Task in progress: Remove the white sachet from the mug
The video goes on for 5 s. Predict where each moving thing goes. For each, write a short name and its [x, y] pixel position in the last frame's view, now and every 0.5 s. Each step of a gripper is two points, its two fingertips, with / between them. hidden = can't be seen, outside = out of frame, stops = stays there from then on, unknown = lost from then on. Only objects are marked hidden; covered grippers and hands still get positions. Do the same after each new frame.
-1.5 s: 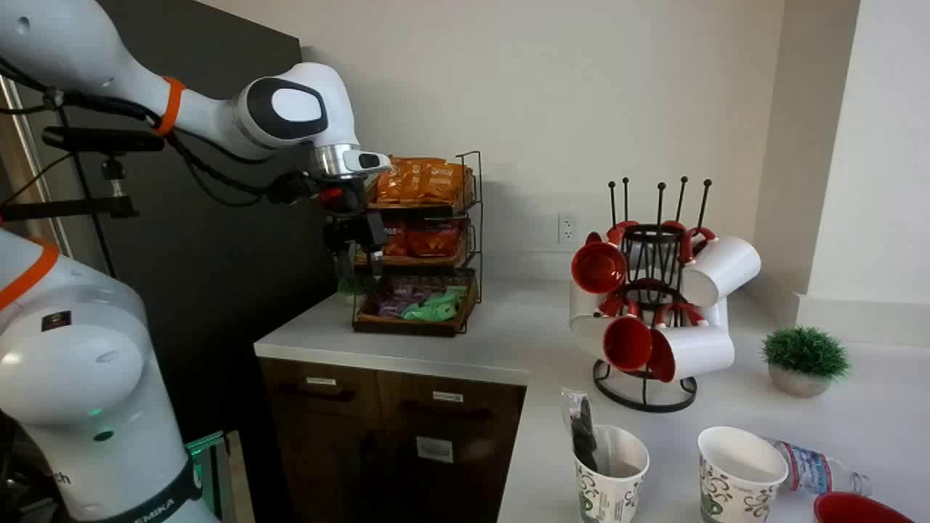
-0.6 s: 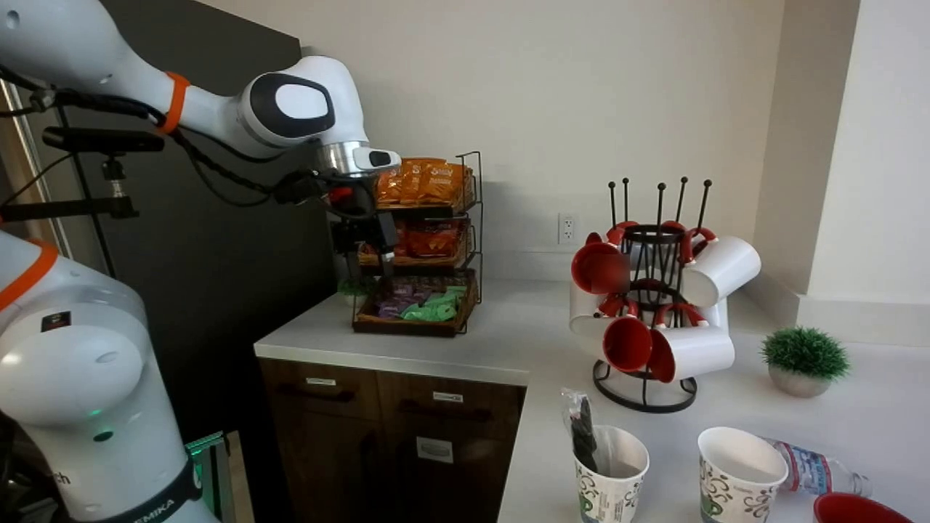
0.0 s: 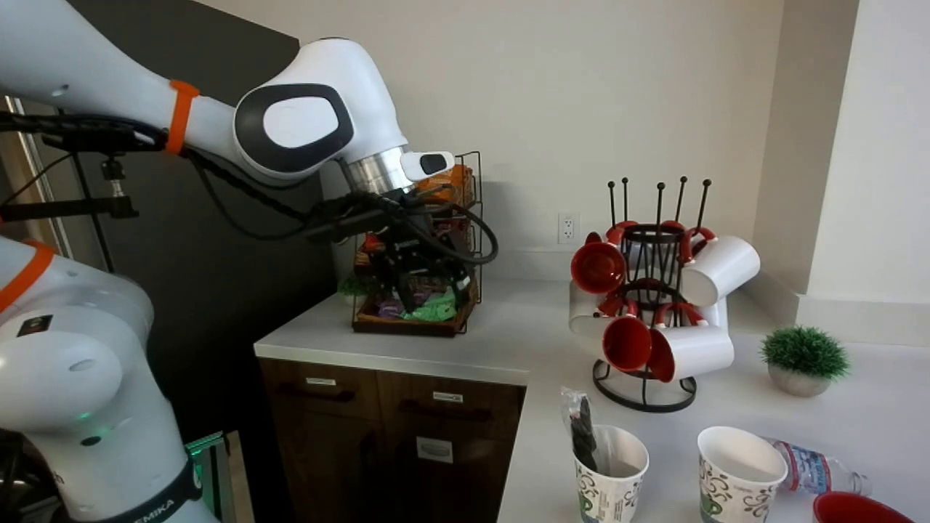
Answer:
gripper: [465, 306]/[416, 313] [478, 323]/[426, 332] [499, 331]/[444, 338] [531, 369]/[470, 372] [562, 395]/[498, 397] [565, 401]/[501, 401] [576, 387]/[514, 390] [582, 392]/[522, 390] [589, 409]/[531, 403] [599, 407]/[549, 403] [601, 419]/[553, 415]

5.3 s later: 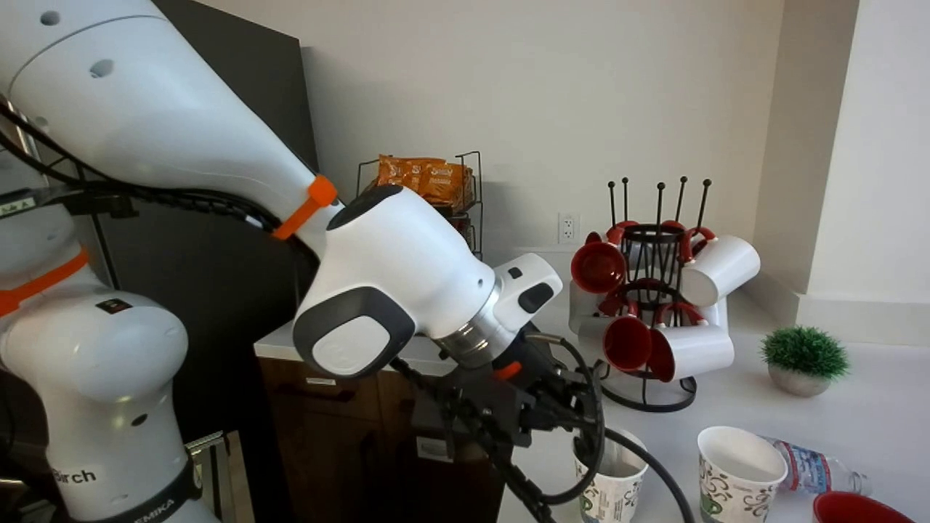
plastic-wrapped cutlery sachet: [589, 450] [593, 451] [600, 447] [611, 435] [625, 413] [634, 382] [659, 346] [736, 405] [711, 514] hidden hidden
gripper: [595, 426]/[570, 424] [600, 425]/[570, 422] [591, 420]/[591, 420] [611, 401]/[610, 401] [625, 371]/[624, 371] [634, 331]/[634, 331] [649, 280]/[648, 281] [723, 324]/[722, 324] outside outside outside

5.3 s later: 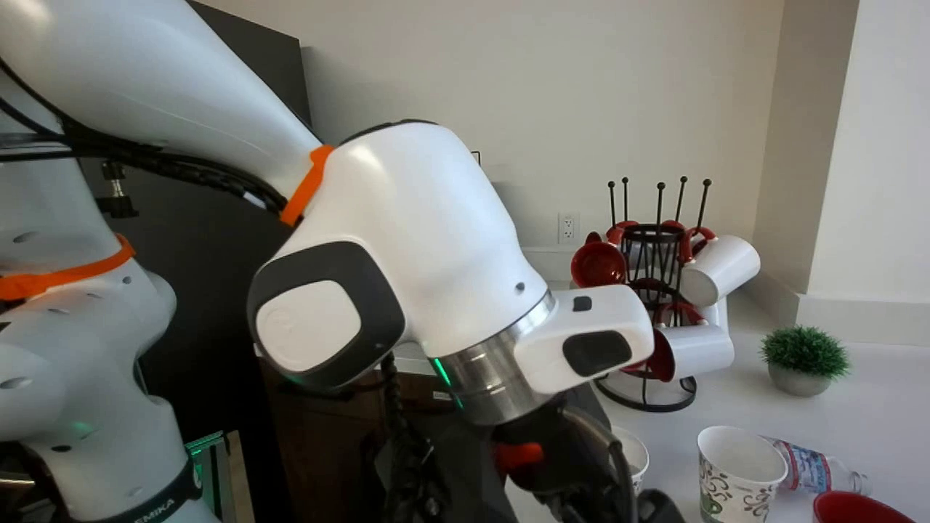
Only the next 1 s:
gripper: outside outside/[584, 495] [580, 416]/[519, 395]

